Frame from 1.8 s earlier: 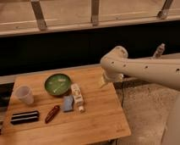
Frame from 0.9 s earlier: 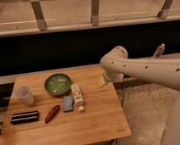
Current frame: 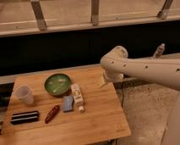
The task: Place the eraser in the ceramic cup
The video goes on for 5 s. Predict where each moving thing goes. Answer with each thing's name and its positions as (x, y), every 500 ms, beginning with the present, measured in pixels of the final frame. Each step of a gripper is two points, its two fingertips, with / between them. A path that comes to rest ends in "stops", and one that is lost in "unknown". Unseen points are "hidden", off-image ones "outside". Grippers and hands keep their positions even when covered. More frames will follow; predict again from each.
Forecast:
robot's right gripper: (117, 82)/(99, 88) (116, 80)/(98, 89) (96, 77)/(82, 91) (73, 78)/(62, 97) (74, 79)/(63, 97) (61, 80)/(53, 99) (38, 84)/(32, 104) (32, 87)/(28, 108) (34, 95)/(29, 116) (31, 106)/(26, 126) (19, 105)/(15, 125)

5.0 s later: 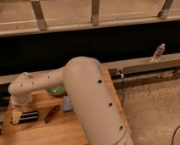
black and white striped eraser: (25, 118) (25, 118) (29, 118) (34, 117) (40, 109) (46, 101) (49, 91) (46, 80) (47, 76) (51, 76) (51, 75)
robot's right gripper: (19, 105)/(15, 125) (15, 109)/(11, 129) (15, 117)/(11, 130) (25, 120)/(25, 122) (27, 116)/(26, 117) (39, 103)/(39, 104) (45, 92)/(44, 93) (38, 79)/(38, 81) (36, 76)/(36, 78) (46, 79)/(46, 80) (45, 74)/(44, 75)

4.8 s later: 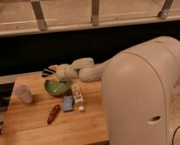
black and white striped eraser: (54, 76) (47, 73) (40, 70) (33, 68) (31, 68) (28, 68) (24, 69) (20, 71) (13, 71) (8, 73) (9, 78)
robot's right gripper: (47, 76)/(47, 78) (39, 70)/(39, 71) (34, 68)/(34, 69) (26, 68)/(26, 69) (24, 68)/(24, 69) (22, 70)/(22, 71) (18, 70)/(18, 72) (14, 71)/(14, 73) (4, 75)/(5, 76) outside (3, 79)/(3, 80)

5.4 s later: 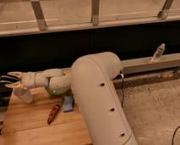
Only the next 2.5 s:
black and white striped eraser: (12, 83) (13, 85) (13, 87) (13, 87) (13, 87) (22, 90)
robot's right gripper: (6, 83)/(6, 84) (6, 86)/(5, 87) (6, 87)/(5, 89) (6, 84)/(4, 93) (8, 78)/(4, 99) (9, 77)/(4, 99)

